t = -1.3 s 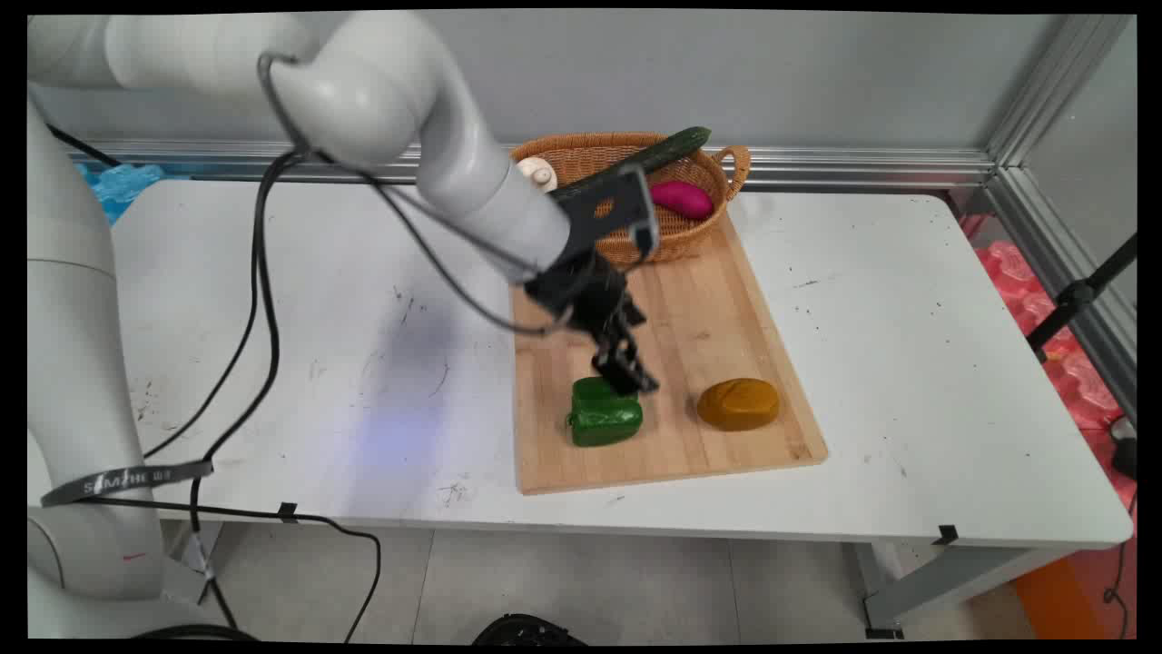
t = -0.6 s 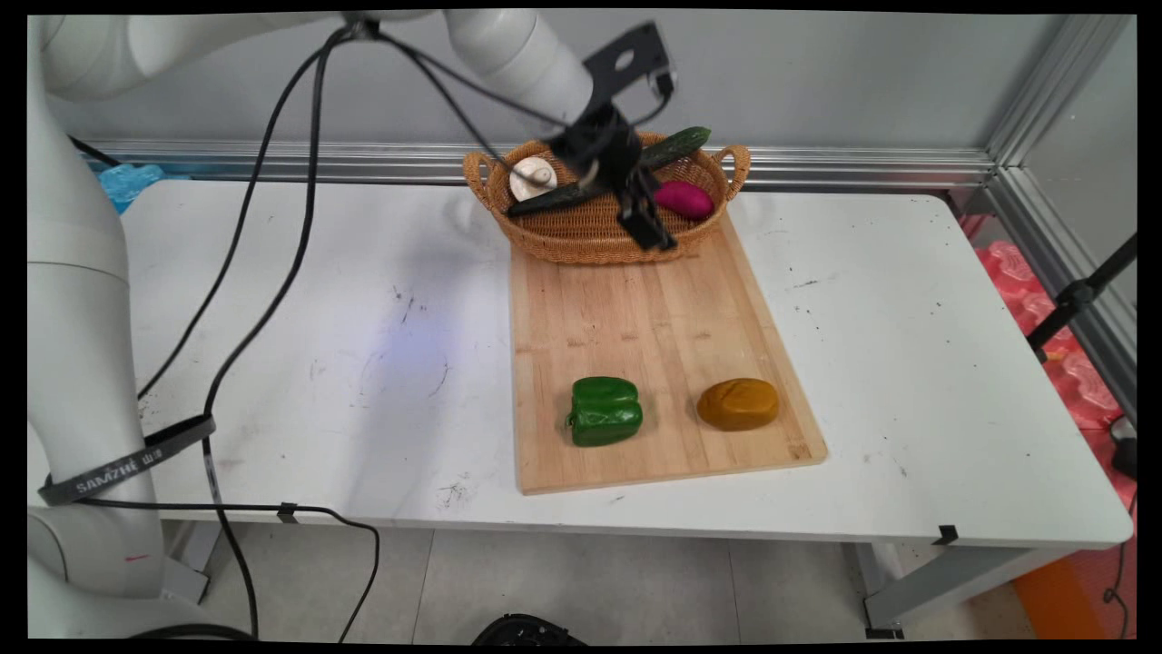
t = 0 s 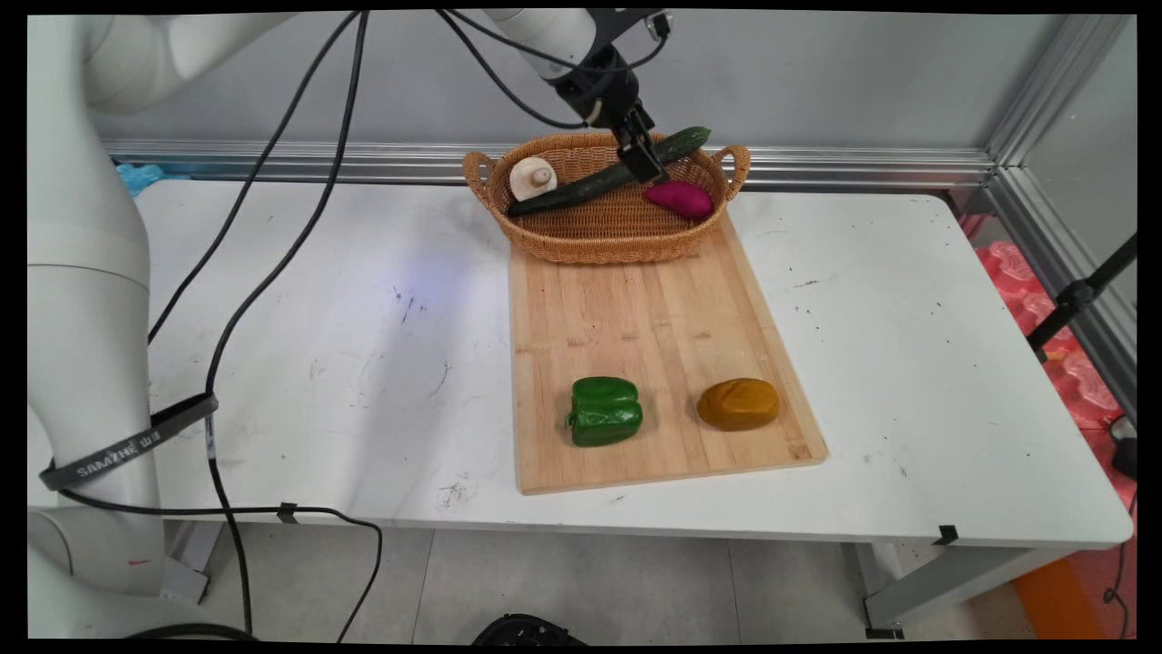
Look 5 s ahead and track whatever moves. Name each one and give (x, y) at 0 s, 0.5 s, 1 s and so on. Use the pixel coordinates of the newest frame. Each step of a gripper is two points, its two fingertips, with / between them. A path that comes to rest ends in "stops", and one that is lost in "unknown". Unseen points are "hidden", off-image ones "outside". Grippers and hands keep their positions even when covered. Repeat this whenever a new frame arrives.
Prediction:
long dark green cucumber: (614, 176) (614, 176) (614, 176) (614, 176) (614, 174) (616, 163) (625, 136) (665, 116) (676, 145) (673, 200) (669, 254)
black robot gripper: (646, 182)/(665, 176) (639, 183)/(649, 172) (631, 184)/(633, 168) (626, 185)/(621, 165) (630, 183)/(622, 163) (631, 173)/(623, 153) (639, 149)/(630, 127) (683, 130)/(674, 107) (695, 161)/(688, 138) (693, 217)/(688, 194) (690, 272)/(688, 250)

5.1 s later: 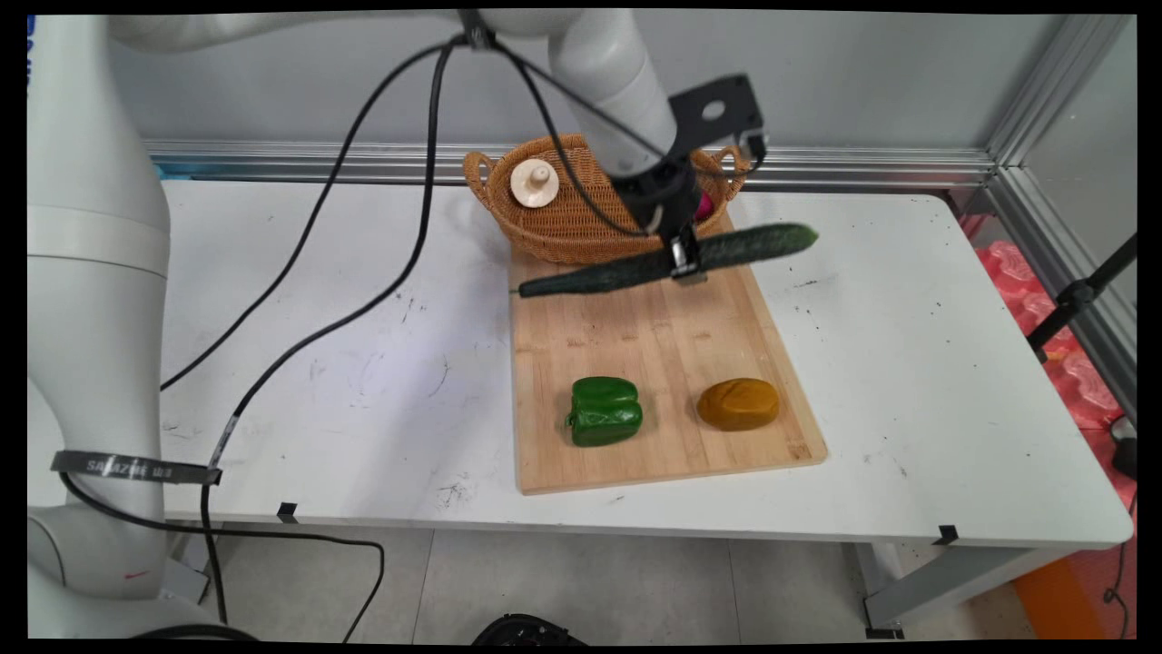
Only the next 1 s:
long dark green cucumber: (668, 262) (667, 297) (665, 333)
black robot gripper: (690, 280)/(688, 258) (688, 317)/(687, 294) (687, 354)/(685, 331)

